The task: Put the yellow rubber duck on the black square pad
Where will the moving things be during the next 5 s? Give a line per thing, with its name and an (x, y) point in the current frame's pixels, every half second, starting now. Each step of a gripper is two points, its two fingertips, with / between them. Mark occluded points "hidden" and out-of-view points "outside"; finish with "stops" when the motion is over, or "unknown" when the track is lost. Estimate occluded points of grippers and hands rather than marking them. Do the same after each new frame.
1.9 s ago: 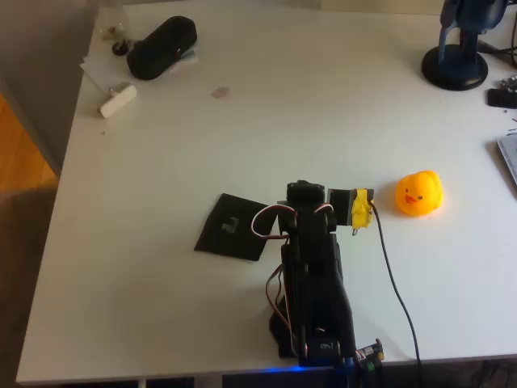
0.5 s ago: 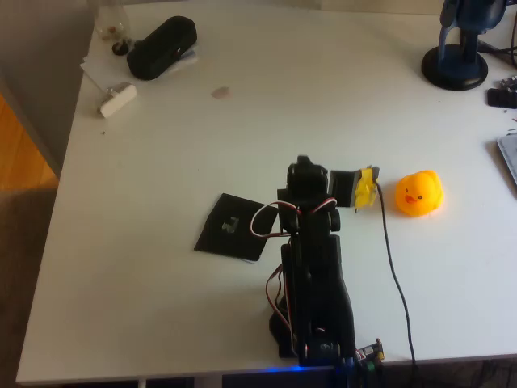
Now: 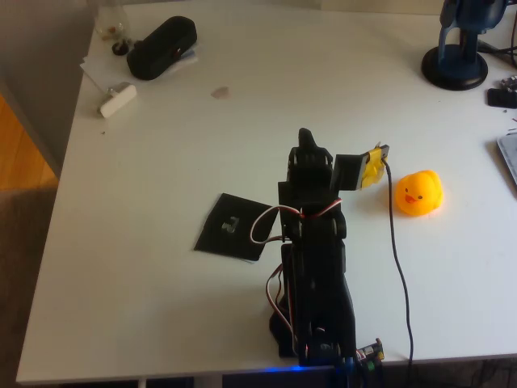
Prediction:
gripper: (302, 145)/(302, 135) (305, 145)/(299, 136) (306, 144)/(298, 137) (304, 147)/(296, 138) (363, 152)/(357, 143) (419, 180)/(411, 171) (421, 197)/(412, 190) (421, 198)/(406, 187) (419, 199)/(386, 175) (433, 193)/(401, 170) (433, 196)/(401, 173)

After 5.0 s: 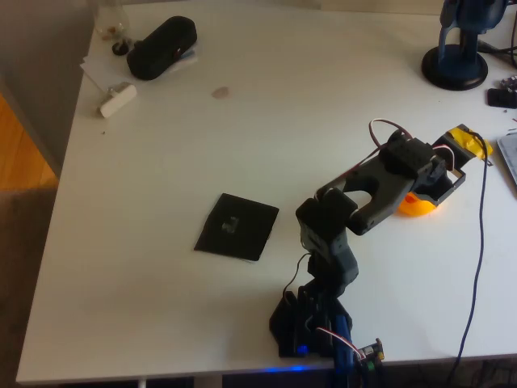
yellow rubber duck: (418, 193) (418, 193) (418, 193) (419, 194) (423, 195) (423, 190) (402, 149) (375, 120) (323, 140) (275, 165) (248, 196)
gripper: (433, 196)/(401, 173) (429, 202)/(399, 180) (433, 199)/(403, 177) (432, 199)/(402, 177) (439, 205)/(422, 191) (442, 200)/(427, 189) (433, 150)/(422, 135) (379, 129)/(371, 113) (324, 149)/(318, 133) (277, 180)/(267, 165) (252, 205)/(239, 194)

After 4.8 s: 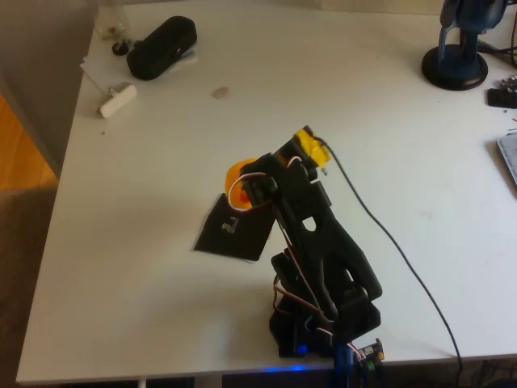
yellow rubber duck: (250, 184) (246, 214) (240, 211) (238, 220) stops
gripper: (259, 192)/(247, 180) (254, 219)/(241, 209) (250, 214)/(237, 204) (251, 221)/(230, 206) (252, 222)/(231, 207) (267, 205)/(249, 187) (332, 171)/(326, 144) (351, 168)/(353, 160) (343, 185)/(343, 184) (317, 186)/(317, 184) (316, 188)/(316, 187)

